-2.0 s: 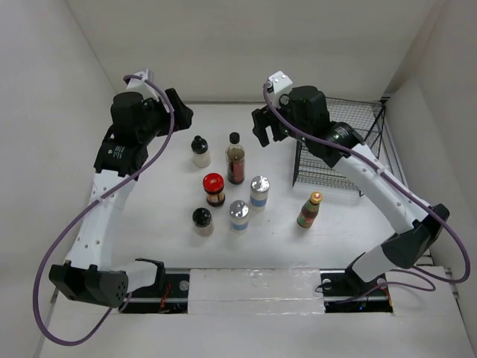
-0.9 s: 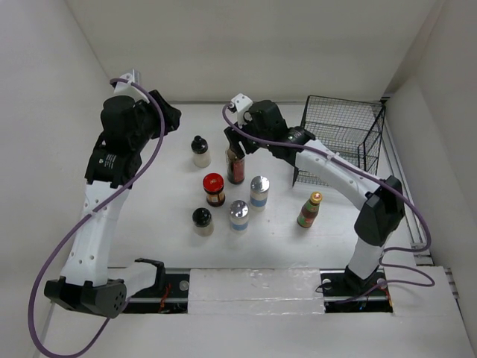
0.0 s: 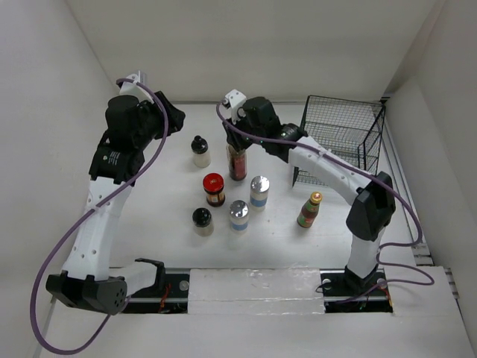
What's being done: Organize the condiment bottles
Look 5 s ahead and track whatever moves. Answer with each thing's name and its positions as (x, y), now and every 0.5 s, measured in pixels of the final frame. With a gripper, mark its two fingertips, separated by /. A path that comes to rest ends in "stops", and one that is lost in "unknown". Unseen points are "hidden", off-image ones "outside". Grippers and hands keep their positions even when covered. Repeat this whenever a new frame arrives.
tall glass bottle with red label: (237, 156) (300, 73) (334, 88) (333, 90) (327, 101) (319, 120) stops
robot's left gripper: (171, 116)/(183, 113) (179, 118)/(189, 115) (181, 119)/(191, 116) (184, 119)/(194, 115) (186, 118)/(196, 115) (186, 117)/(195, 113) (186, 117)/(195, 113) (195, 118)/(203, 116) (206, 117)/(216, 116) (208, 119)/(218, 119) (208, 124)/(218, 124)
robot's right gripper: (229, 138)/(236, 132) (303, 49)/(315, 46) (338, 43)/(349, 41) (333, 52)/(343, 51) (326, 64)/(336, 63) (316, 96)/(325, 95) (314, 93)/(336, 91) (329, 102)/(329, 102) (307, 188)/(327, 184) (308, 196)/(321, 194) (310, 198)/(320, 196)

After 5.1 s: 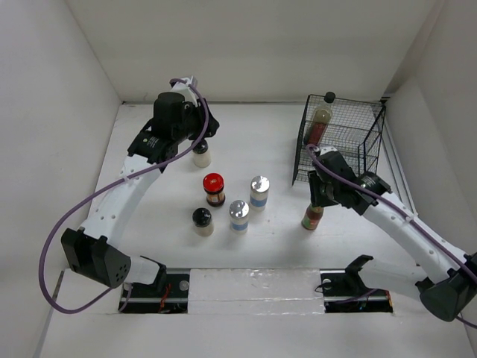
yellow-capped sauce bottle: (314, 213) (336, 131) (359, 102) (347, 117) (337, 133) (337, 133) hidden (337, 133) stops
silver-lidded jar with blue label: (259, 192) (259, 192) (259, 192) (259, 192) (259, 192) (259, 192) (259, 192) (259, 192) (259, 192) (292, 160) (362, 91)
robot's left gripper: (208, 124)/(218, 123) (212, 125)/(221, 124) (215, 128)/(224, 128) (214, 128)/(223, 127) (214, 128)/(223, 127) (213, 127)/(222, 126) (211, 120)/(221, 119) (213, 119)/(222, 118) (213, 120)/(222, 118) (219, 121)/(228, 119) (229, 123)/(238, 122)
robot's right gripper: (313, 198)/(323, 196) (347, 112)/(359, 112) (361, 84)/(373, 85) (347, 106)/(357, 106) (338, 116)/(347, 116) (344, 104)/(363, 106) (304, 132)/(305, 131) (253, 188)/(271, 173) (252, 193)/(264, 182) (260, 165)/(274, 155) (365, 77)/(388, 77)

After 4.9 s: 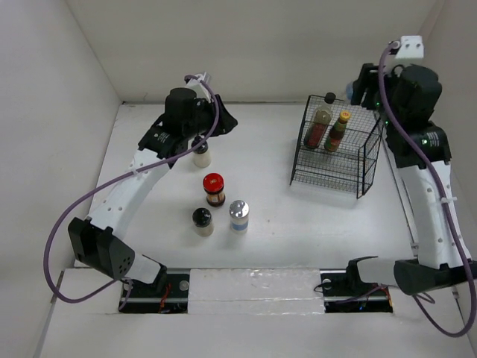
silver-lidded jar with blue label: (360, 89) (369, 96) (367, 114) (360, 127) (356, 136) stops
silver-lidded jar with blue label: (238, 216) (238, 216) (238, 216) (238, 216) (238, 216) (238, 216) (238, 216) (238, 216) (238, 216) (241, 216) (254, 188)
robot's left gripper: (228, 122)/(236, 121) (228, 128)/(236, 127) (225, 126)/(234, 125) (225, 128)/(234, 127) (225, 128)/(234, 127) (223, 126)/(233, 126) (213, 113)/(223, 113) (204, 111)/(221, 111) (189, 108)/(214, 106) (185, 110)/(209, 109) (188, 112)/(212, 112)
robot's right gripper: (353, 82)/(377, 81) (367, 83)/(388, 85) (366, 101)/(386, 104) (359, 113)/(376, 116) (353, 123)/(370, 126) (352, 122)/(373, 126) (359, 113)/(359, 113) (245, 198)/(260, 177) (230, 224)/(242, 200) (229, 216)/(240, 201) (246, 185)/(259, 172)

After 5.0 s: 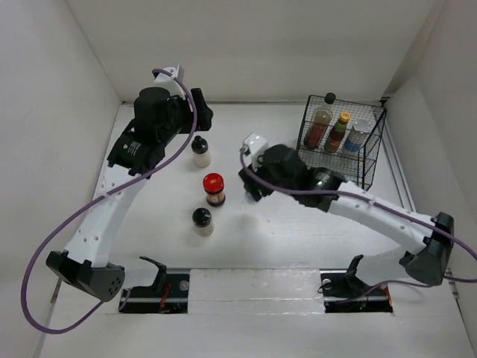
silver-lidded jar with blue label: (255, 186) (317, 124) (319, 134) (319, 145) (319, 149) stops
red-lidded dark jar: (214, 189) (214, 189) (214, 189) (214, 189) (214, 189) (214, 189) (214, 189) (220, 191) (300, 136) (358, 123) (351, 134)
robot's left gripper: (188, 112)/(212, 112) (210, 128)/(230, 127) (214, 130)/(233, 129) (217, 132)/(236, 131) (222, 115)/(225, 115) (202, 98)/(224, 95) (194, 91)/(218, 88) (194, 94)/(218, 92) (236, 106)/(261, 110) (238, 115)/(262, 119) (238, 126)/(261, 129)
robot's right gripper: (246, 185)/(259, 172) (308, 114)/(327, 109) (311, 126)/(327, 122) (307, 139)/(327, 135) (308, 123)/(312, 122) (221, 195)/(231, 175) (208, 193)/(216, 175) (211, 194)/(219, 179) (304, 114)/(326, 105) (349, 108)/(372, 106) (343, 122)/(364, 120)

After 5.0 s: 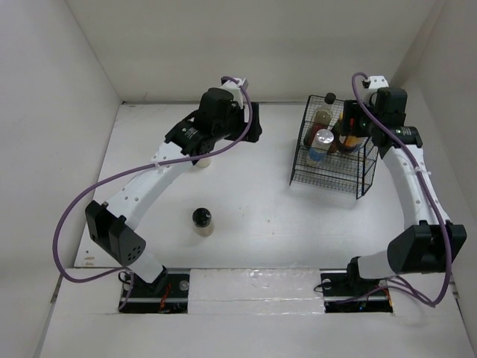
red-lidded dark jar: (350, 135) (346, 140) (342, 151) (341, 155) stops
black-capped shaker: (203, 222) (203, 222) (203, 222) (203, 222) (203, 222) (203, 222) (203, 222) (203, 221) (202, 218) (202, 217) (222, 207)
robot's left gripper: (238, 126)/(261, 130) (241, 126)/(264, 129) (242, 126)/(264, 129) (242, 126)/(263, 129) (242, 126)/(264, 129) (240, 114)/(245, 114) (203, 91)/(223, 88) (196, 100)/(216, 96) (196, 113)/(216, 110) stops
robot's right gripper: (341, 124)/(362, 123) (339, 130)/(359, 130) (333, 142)/(352, 143) (333, 146)/(352, 148) (338, 135)/(360, 136) (342, 122)/(342, 122) (221, 186)/(233, 164) (198, 218)/(202, 199) (193, 210)/(195, 204) (194, 213)/(198, 202) (201, 206)/(204, 199)

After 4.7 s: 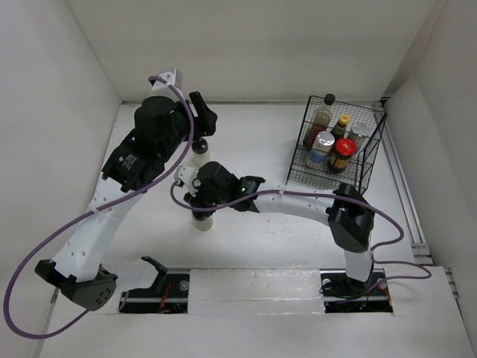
black-capped shaker: (202, 217) (241, 197) (280, 176) (313, 161) (312, 169) stops
black-capped shaker: (200, 152) (200, 152) (200, 152) (200, 152) (200, 152) (200, 152) (200, 152) (200, 152) (200, 152) (218, 160) (286, 156)
robot's left gripper: (195, 117)/(215, 114) (205, 114)/(224, 112) (224, 119)/(241, 117) (228, 121)/(245, 120) (225, 121)/(244, 120) (208, 91)/(215, 90) (186, 109)/(198, 105) (195, 120)/(207, 117) (200, 123)/(211, 121) (195, 118)/(207, 115) (212, 114)/(236, 112)
robot's right gripper: (194, 210)/(196, 204) (224, 172)/(228, 166) (308, 132)/(315, 129) (310, 149)/(317, 146) (302, 156)/(318, 151) (279, 129)/(279, 129) (197, 154)/(211, 140) (192, 151)/(203, 140) (186, 150)/(201, 134) (202, 164)/(213, 152) (267, 135)/(285, 125)

